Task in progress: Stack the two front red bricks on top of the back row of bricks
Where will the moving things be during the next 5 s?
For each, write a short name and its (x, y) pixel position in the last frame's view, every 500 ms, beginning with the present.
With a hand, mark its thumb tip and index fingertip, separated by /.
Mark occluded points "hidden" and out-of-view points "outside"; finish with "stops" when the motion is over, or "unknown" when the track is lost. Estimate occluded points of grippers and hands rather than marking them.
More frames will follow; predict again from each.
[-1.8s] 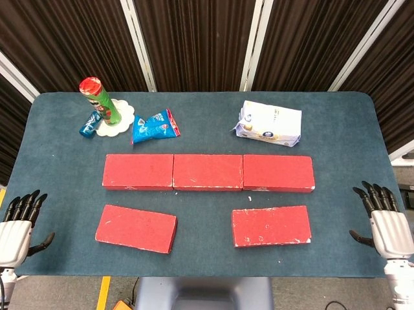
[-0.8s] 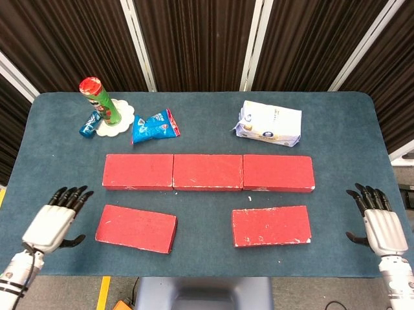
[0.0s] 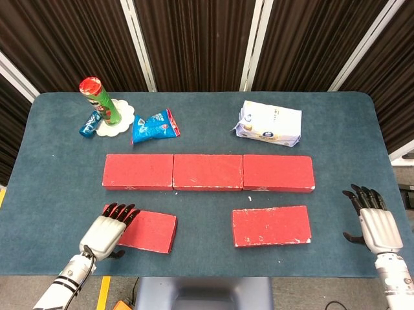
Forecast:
left robot hand: (124, 252)/(140, 210) (129, 251)/(144, 211) (133, 249)/(149, 210) (135, 247)/(149, 209) (130, 249)/(145, 209) (127, 250)/(143, 208) (128, 247)/(143, 207) (127, 244)/(142, 205) (127, 245)/(143, 205) (125, 243)/(142, 204) (121, 242)/(136, 202)
right robot hand: (343, 233)/(343, 191) (342, 233)/(342, 192) (342, 234)/(341, 192) (342, 234)/(342, 192) (341, 234)/(340, 193) (341, 234)/(339, 194) (340, 235)/(338, 195) (340, 236)/(338, 196) (340, 236)/(337, 198) stops

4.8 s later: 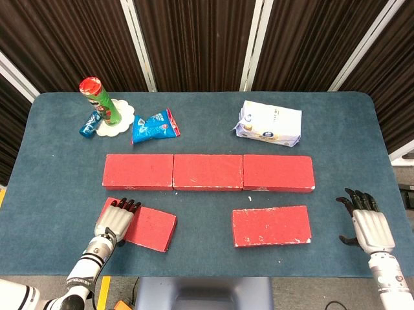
red brick: (136, 224) (125, 223) (117, 203) (130, 191) (157, 180) (173, 170) (173, 166) (170, 164) (166, 165) (162, 164) (160, 165)
left robot hand: (124, 242)/(140, 203) (115, 241)/(130, 201) (107, 224)/(120, 180) (119, 212)/(131, 167) (148, 200)/(157, 156) (166, 189)/(172, 146) (167, 184)/(172, 143) (165, 182)/(169, 142) (162, 181)/(165, 143) (158, 181)/(162, 143) (156, 183)/(159, 145)

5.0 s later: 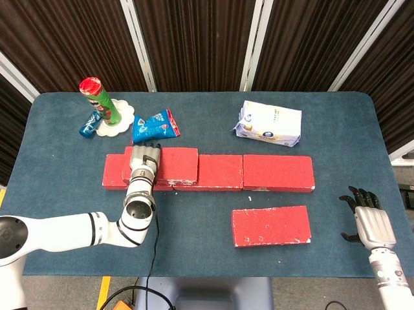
left robot hand: (156, 183)/(159, 145) (155, 185)/(159, 147) (155, 187)/(159, 149) (150, 177)/(158, 136) (95, 206)/(95, 165) (60, 230)/(53, 190) (57, 232)/(48, 193) (55, 231)/(44, 192) stops
right robot hand: (342, 233)/(340, 198) (341, 233)/(339, 198) (341, 233)/(340, 198) (341, 230)/(340, 195) (323, 229)/(319, 188) (300, 227)/(288, 182) (283, 237)/(262, 193) (278, 247)/(253, 205) stops

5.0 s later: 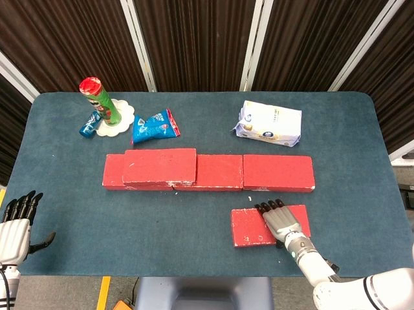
red brick: (270, 225) (265, 222) (266, 181) (252, 168) (244, 167) (240, 170) (241, 167) (237, 169) (234, 168) stops
right robot hand: (278, 247)/(255, 206) (273, 243)/(250, 200) (271, 202)/(250, 159) (257, 189)/(238, 148) (250, 186)/(231, 146) (245, 189)/(227, 149) (246, 186)/(229, 147) (241, 187)/(225, 148) (238, 187)/(223, 148) stops

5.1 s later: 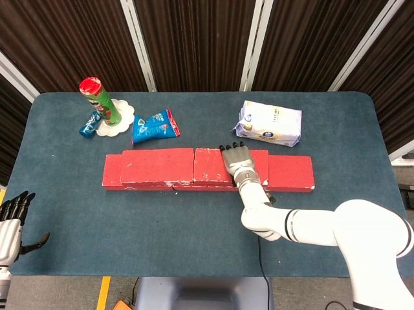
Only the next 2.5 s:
right robot hand: (235, 186)/(220, 147) (234, 186)/(219, 146) (233, 186)/(218, 147) (234, 185)/(219, 144) (254, 189)/(237, 144) (299, 218)/(285, 175)

